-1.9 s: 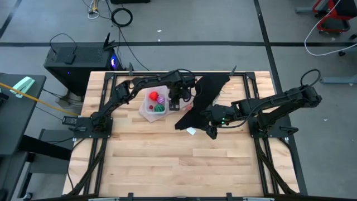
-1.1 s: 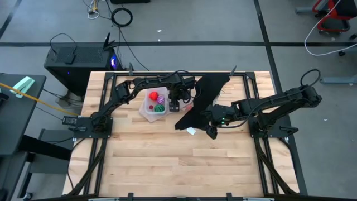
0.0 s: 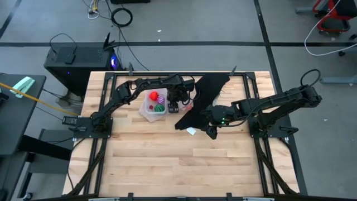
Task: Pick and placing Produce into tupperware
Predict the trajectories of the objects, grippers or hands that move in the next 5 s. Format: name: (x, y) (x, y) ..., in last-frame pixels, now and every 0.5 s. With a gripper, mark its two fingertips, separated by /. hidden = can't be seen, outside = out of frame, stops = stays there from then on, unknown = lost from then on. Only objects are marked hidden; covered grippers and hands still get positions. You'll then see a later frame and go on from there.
robot's left gripper: (172, 102)/(172, 108) (172, 103)/(172, 107) (172, 103)/(172, 106) (171, 102)/(171, 105) (176, 98)/(176, 100) (174, 92)/(174, 92) (174, 89)/(175, 94) (171, 93)/(173, 100) (172, 92)/(174, 100) (169, 93)/(171, 100) (169, 94)/(171, 101)

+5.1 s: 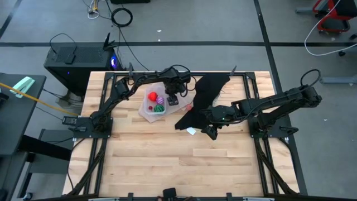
robot's left gripper: (170, 94)/(171, 100) (171, 93)/(173, 100) (172, 94)/(172, 98) (171, 94)/(172, 98) (174, 88)/(174, 91) (166, 85)/(167, 89) (166, 86)/(168, 89) (148, 87)/(151, 91) (152, 94)/(154, 98) (151, 94)/(154, 99) (163, 92)/(166, 98)

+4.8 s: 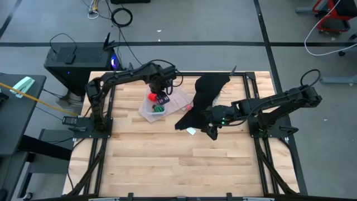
robot's left gripper: (158, 93)/(161, 98) (176, 94)/(178, 100) (187, 99)/(188, 106) (189, 102)/(190, 109) (189, 98)/(190, 103) (181, 102)/(182, 106) (184, 102)/(185, 111) (187, 102)/(188, 112) stops
robot's right gripper: (201, 131)/(203, 123) (203, 135)/(205, 127) (213, 152)/(214, 143) (216, 156)/(218, 148) (216, 155)/(218, 147) (214, 153)/(217, 144) stops

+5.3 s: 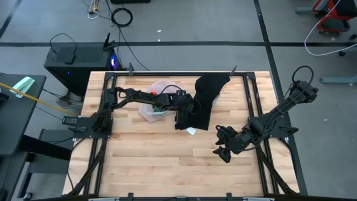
robot's left gripper: (187, 102)/(186, 112) (188, 103)/(188, 112) (190, 104)/(189, 113) (189, 106)/(188, 113) (188, 105)/(188, 111) (186, 98)/(186, 103) (161, 86)/(163, 91) (149, 96)/(153, 98) (149, 95)/(153, 98) (150, 93)/(155, 98) (162, 89)/(166, 93)

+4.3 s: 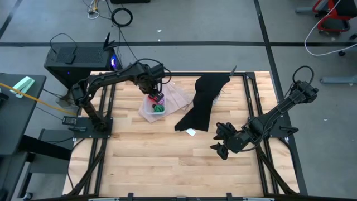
robot's left gripper: (150, 94)/(154, 97) (152, 92)/(157, 97) (189, 61)/(192, 65) (143, 28)/(142, 31) (98, 23)/(98, 23) (116, 19)/(116, 19) (140, 19)/(140, 19) (153, 35)/(153, 35) (143, 45)/(143, 45) (112, 62)/(112, 62) (102, 74)/(102, 74)
robot's right gripper: (211, 147)/(214, 139) (210, 147)/(214, 139) (209, 143)/(212, 135) (209, 120)/(213, 113) (210, 109)/(214, 103) (212, 102)/(216, 98) (228, 87)/(230, 86) stops

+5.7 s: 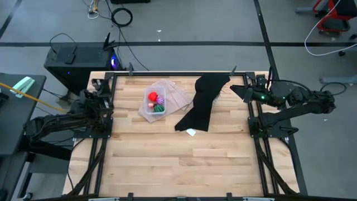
robot's left gripper: (108, 79)/(108, 79) (127, 87)/(127, 87) (133, 97)/(133, 97) (125, 98)/(125, 98) (139, 111)/(139, 111) (141, 118)/(141, 118) stops
robot's right gripper: (230, 87)/(232, 86) (230, 87)/(232, 86) (230, 88)/(232, 86) (230, 86)/(233, 85) (230, 86)/(233, 85) (230, 88)/(232, 86) (263, 73)/(263, 73) (275, 74)/(275, 74) (247, 90)/(247, 89) (237, 93)/(237, 93) (234, 94)/(234, 94)

